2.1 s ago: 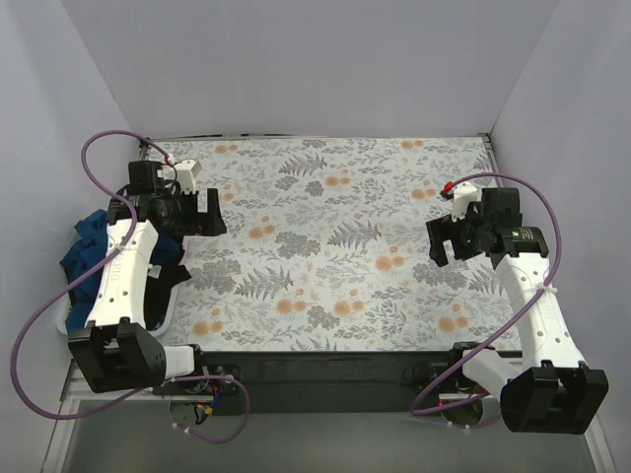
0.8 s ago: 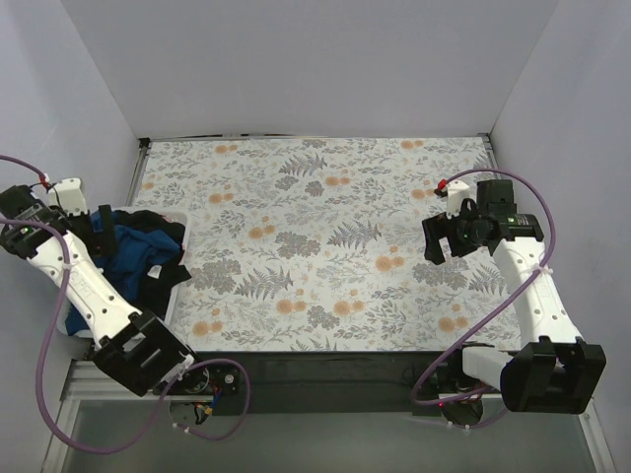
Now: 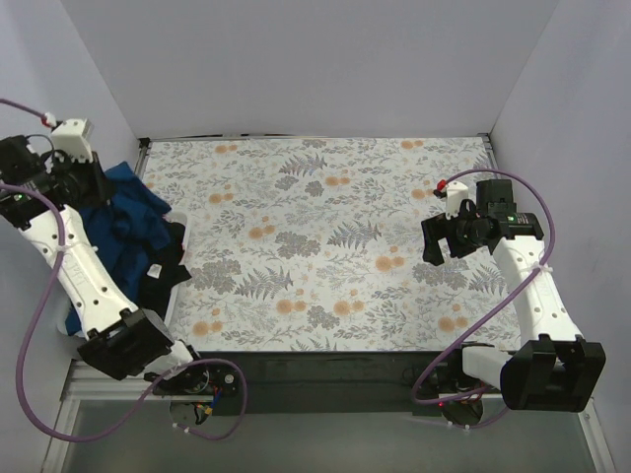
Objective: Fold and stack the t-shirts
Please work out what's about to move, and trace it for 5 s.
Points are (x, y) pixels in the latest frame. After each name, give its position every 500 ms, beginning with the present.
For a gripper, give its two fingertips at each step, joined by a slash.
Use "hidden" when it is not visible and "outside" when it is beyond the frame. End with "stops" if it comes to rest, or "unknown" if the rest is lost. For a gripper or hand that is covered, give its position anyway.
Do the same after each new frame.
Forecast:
blue t-shirt: (116, 236) (196, 206) (282, 185) (329, 190) (332, 228) (333, 246) (333, 246) (329, 249) (325, 251) (331, 247) (360, 216)
robot's left gripper: (114, 188)/(117, 188) (173, 70)/(175, 71) (275, 70)/(276, 70) (322, 115)/(324, 117) (234, 207)/(248, 204) (307, 245)/(323, 259) (340, 233)/(351, 247) (328, 216)/(329, 218) (263, 277)/(263, 279) (260, 258)/(260, 260) (241, 196)/(243, 198)
robot's right gripper: (425, 257)/(453, 244) (422, 253)/(450, 242) (419, 248)/(446, 237) (421, 241)/(449, 231) (418, 243)/(441, 233) (386, 223)/(403, 217) (378, 222)/(392, 219) (371, 226)/(385, 223) (360, 226)/(374, 221) (379, 197)/(379, 197) (441, 172)/(441, 172)

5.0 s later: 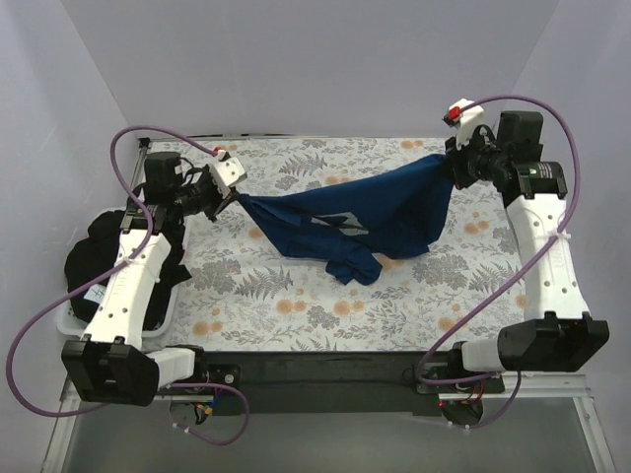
blue t-shirt: (360, 216) (356, 243) (351, 260) (349, 271) (351, 273) (353, 273) (357, 263) stops
robot's left gripper: (240, 194)/(241, 196) (255, 215)/(256, 217) (253, 276)/(253, 279) (270, 310)/(265, 323) (278, 282)/(283, 293) (280, 275)/(284, 278) (276, 227)/(283, 230) (269, 229)/(281, 236) (269, 240)/(282, 247) (268, 245)/(281, 252) (268, 247)/(281, 254)
robot's right gripper: (441, 168)/(441, 168) (444, 212)/(444, 212) (448, 262)/(448, 262) (448, 289)/(449, 287) (438, 286)/(447, 271) (431, 270)/(437, 265) (427, 219)/(434, 215) (440, 246)/(444, 241) (433, 261)/(438, 255) stops

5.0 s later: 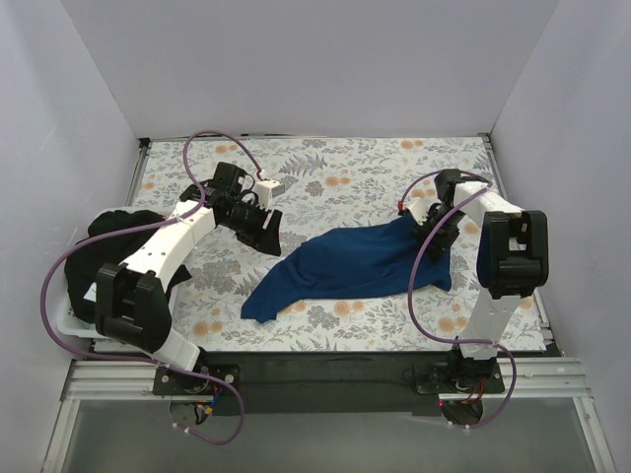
blue t-shirt: (357, 263) (357, 263) (357, 263) (357, 262) (359, 261) (362, 259) (362, 256) (365, 235) (375, 198) (380, 205) (365, 121)
robot's left gripper: (268, 247)/(281, 254) (268, 247)/(281, 254) (264, 252)/(278, 259) (241, 295)/(250, 304) (243, 308)/(244, 324) (251, 307)/(249, 324) (253, 310)/(253, 312) (255, 209)/(256, 211) (205, 128)/(208, 130) (184, 82)/(188, 83) (218, 6)/(221, 6)
robot's right gripper: (433, 262)/(440, 253) (435, 264)/(437, 262) (440, 251)/(440, 251) (448, 260)/(448, 260) (453, 255)/(453, 255) (455, 254)/(455, 254) (457, 254)/(457, 254) (479, 169)/(479, 169) (557, 110)/(557, 110) (567, 83)/(567, 83) (524, 38)/(524, 38)

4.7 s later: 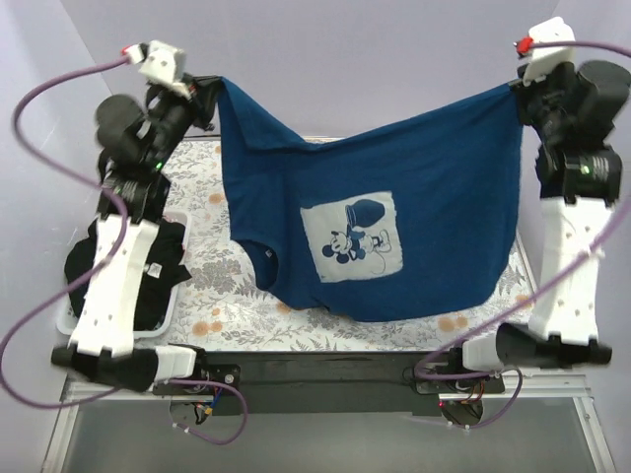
blue t-shirt: (373, 210) (360, 65) (347, 138) (342, 203) (340, 235) stops
robot's left gripper: (217, 76)/(220, 77) outside (223, 174)/(225, 176) (238, 287)/(238, 289) (236, 307)/(236, 310) (236, 299)/(235, 311) (271, 321)/(270, 327) (284, 337)/(283, 344) (301, 324)/(301, 333) (296, 298)/(299, 307) (298, 298)/(301, 307)
robot's right gripper: (527, 81)/(527, 81) outside (461, 167)/(461, 167) (446, 253)/(446, 253) (449, 265)/(451, 260) (452, 270)/(465, 241) (443, 259)/(453, 247) (443, 268)/(452, 258) (442, 271)/(452, 261) (444, 270)/(449, 265) (445, 269)/(449, 265)

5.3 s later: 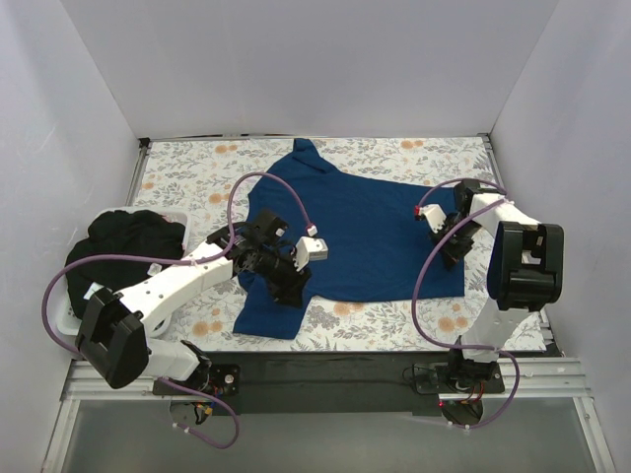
robot's left gripper: (300, 298)/(303, 306) (290, 286)/(295, 291) (274, 248)/(281, 251) (254, 268)/(259, 268) (245, 279)/(250, 280) (277, 282)/(281, 287) (273, 326)/(275, 331) (322, 339)/(323, 343) (283, 321)/(285, 329) (297, 332)/(299, 338) (317, 288)/(321, 295)
robot's right gripper: (448, 267)/(448, 267) (464, 304)/(464, 304) (458, 280)/(468, 265) (451, 272)/(462, 262) (451, 250)/(463, 239) (449, 243)/(462, 231) (449, 246)/(462, 235) (449, 248)/(461, 237) (449, 248)/(461, 237) (449, 249)/(462, 237) (445, 257)/(457, 246)

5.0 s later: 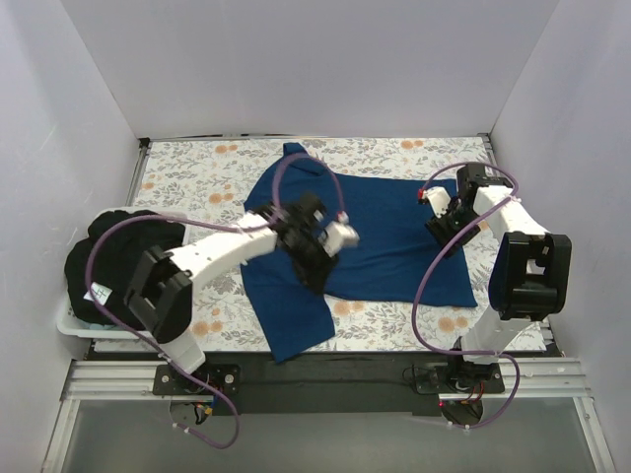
robot's left gripper: (317, 287)/(321, 294) (250, 259)/(255, 261) (235, 298)/(239, 299) (252, 178)/(262, 182) (269, 168)/(278, 170) (275, 171)/(285, 173) (271, 169)/(283, 171) (282, 168)/(283, 168) (313, 149)/(318, 152) (279, 137)/(289, 140) (271, 153)/(286, 155)
robot's right gripper: (445, 257)/(457, 246) (444, 278)/(456, 268) (447, 299)/(455, 290) (434, 203)/(446, 192) (425, 204)/(436, 197) (425, 202)/(436, 195) (425, 203)/(436, 196) (425, 205)/(436, 199) (425, 206)/(437, 199) (437, 172)/(450, 164) (430, 184)/(442, 175)

